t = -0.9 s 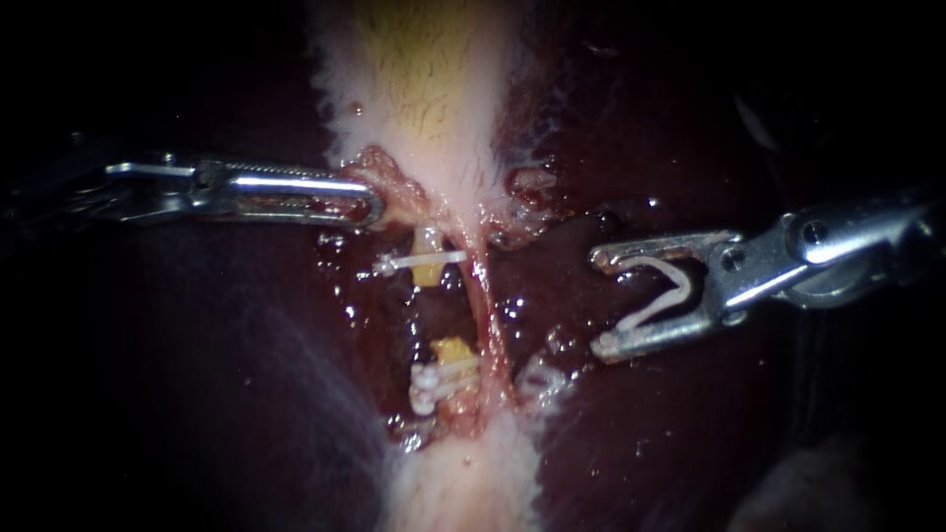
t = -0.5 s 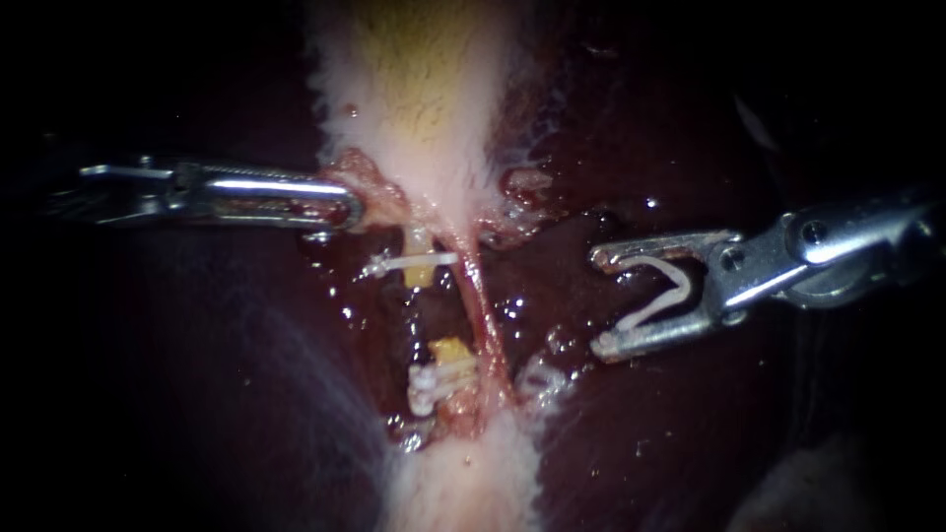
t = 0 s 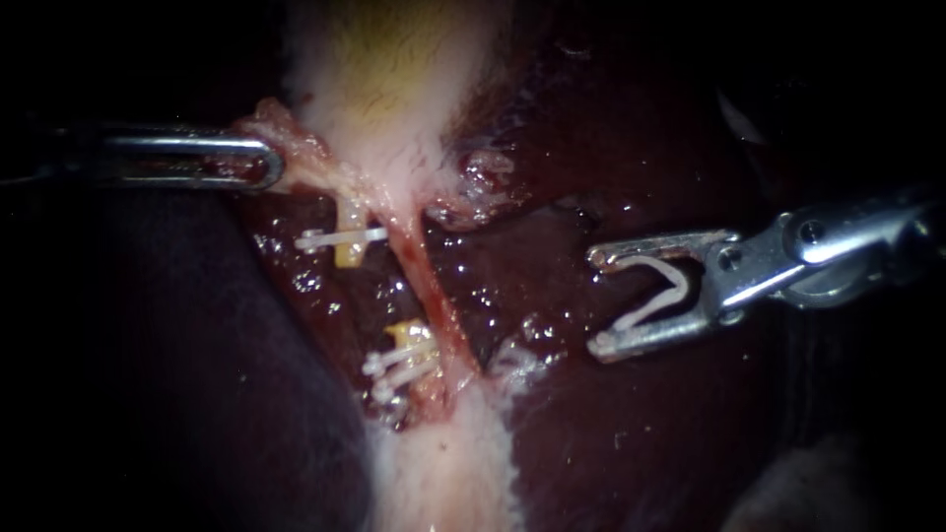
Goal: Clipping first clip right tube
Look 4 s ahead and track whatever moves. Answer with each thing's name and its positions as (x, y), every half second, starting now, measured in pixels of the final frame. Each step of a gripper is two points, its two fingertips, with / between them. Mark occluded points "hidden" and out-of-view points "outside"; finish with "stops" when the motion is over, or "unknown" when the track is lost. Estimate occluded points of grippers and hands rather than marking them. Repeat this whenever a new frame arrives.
white surgical clip: (647, 291) (560, 313) (500, 341) (439, 369) (452, 386) (457, 403) (445, 410) (436, 406) (433, 405)
right gripper: (590, 256)/(590, 349) (511, 279)/(498, 365) (459, 309)/(444, 391) (406, 338)/(390, 417) (406, 357)/(400, 438) (404, 376)/(404, 459) (392, 388)/(390, 466) (385, 394)/(377, 456) (377, 414)/(373, 434)

